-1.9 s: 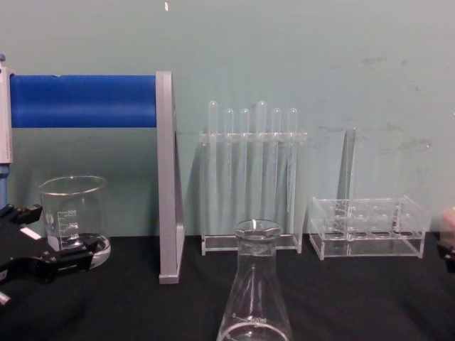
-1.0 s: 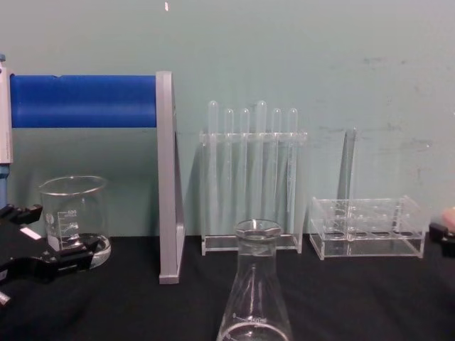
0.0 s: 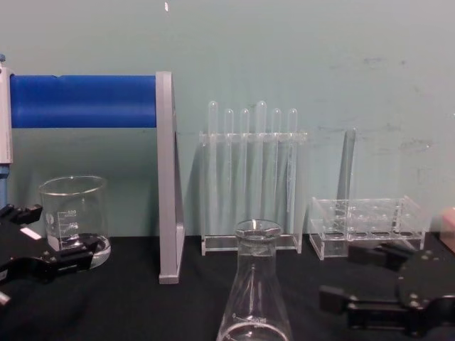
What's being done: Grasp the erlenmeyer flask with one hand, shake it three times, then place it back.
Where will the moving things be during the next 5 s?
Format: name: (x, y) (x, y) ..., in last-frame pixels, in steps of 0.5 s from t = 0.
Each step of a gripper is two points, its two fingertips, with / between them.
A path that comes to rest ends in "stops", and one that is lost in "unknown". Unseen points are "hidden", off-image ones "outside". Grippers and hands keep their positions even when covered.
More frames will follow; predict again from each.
glass erlenmeyer flask: (255, 308) (255, 308) (255, 308) (255, 308) (255, 308) (255, 308) (255, 308) (256, 303) (264, 277) (272, 250) (310, 222)
robot's right gripper: (321, 292)/(348, 249) (268, 284)/(293, 244) (240, 276)/(267, 239) (229, 272)/(258, 236) (230, 272)/(259, 236) (230, 271)/(259, 236) (231, 269)/(257, 238) (237, 261)/(251, 244) (238, 259)/(251, 243) (259, 191)/(276, 181) (330, 121)/(354, 116)

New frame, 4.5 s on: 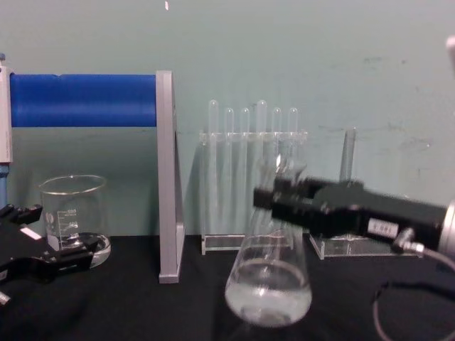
glass erlenmeyer flask: (272, 250) (310, 222) (347, 193) (317, 193) (222, 231) (257, 208) (314, 197) (372, 186) (327, 194) (265, 206) (317, 197)
robot's right gripper: (259, 191)/(276, 181) (330, 121)/(354, 116) (363, 125)/(389, 120) (305, 136)/(329, 128) (202, 168)/(225, 153) (238, 149)/(262, 139) (382, 128)/(408, 122) (414, 126)/(442, 120) (318, 137)/(342, 129) (234, 150)/(257, 140) (298, 139)/(321, 131)

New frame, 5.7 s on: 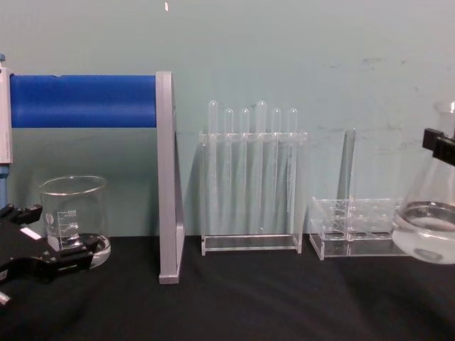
glass erlenmeyer flask: (441, 190) (363, 203) (286, 216) (315, 212) (416, 195) (421, 196) (345, 211) (286, 222) (279, 231) (276, 254) (273, 278)
robot's right gripper: (432, 136)/outside (348, 146)/(373, 139) (243, 161)/(266, 150) (283, 149)/(307, 140) (411, 137)/(437, 132) (428, 140)/outside (315, 157)/(338, 149) (269, 165)/(291, 156) (262, 171)/(284, 161) (256, 197)/(277, 186) (253, 228)/(273, 214)

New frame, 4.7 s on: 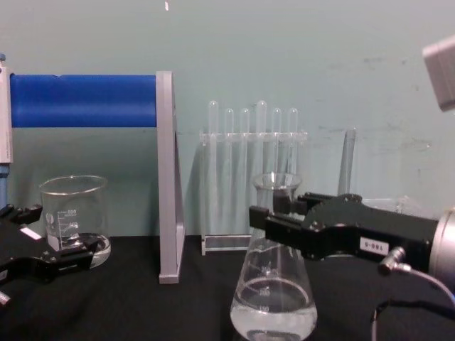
glass erlenmeyer flask: (274, 267) (272, 285) (270, 299) (268, 305) stops
robot's right gripper: (255, 211)/(275, 199) (250, 237)/(269, 222) (246, 252)/(265, 236) (245, 256)/(263, 240) (245, 258)/(263, 243) (242, 261)/(260, 245) (243, 262)/(261, 246) (239, 271)/(263, 249) (233, 276)/(272, 241) (233, 275)/(272, 239) (244, 284)/(282, 247)

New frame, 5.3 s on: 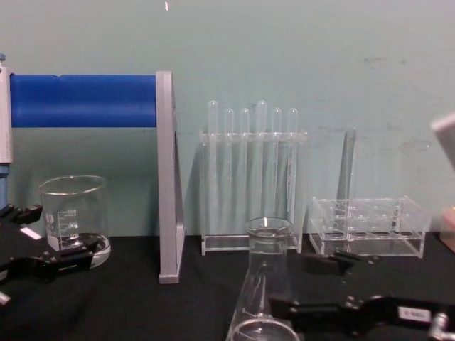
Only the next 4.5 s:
robot's right gripper: (273, 301)/(308, 261) (335, 256)/(374, 226) (350, 168)/(401, 151) (351, 223)/(402, 207) (349, 249)/(399, 232) stops

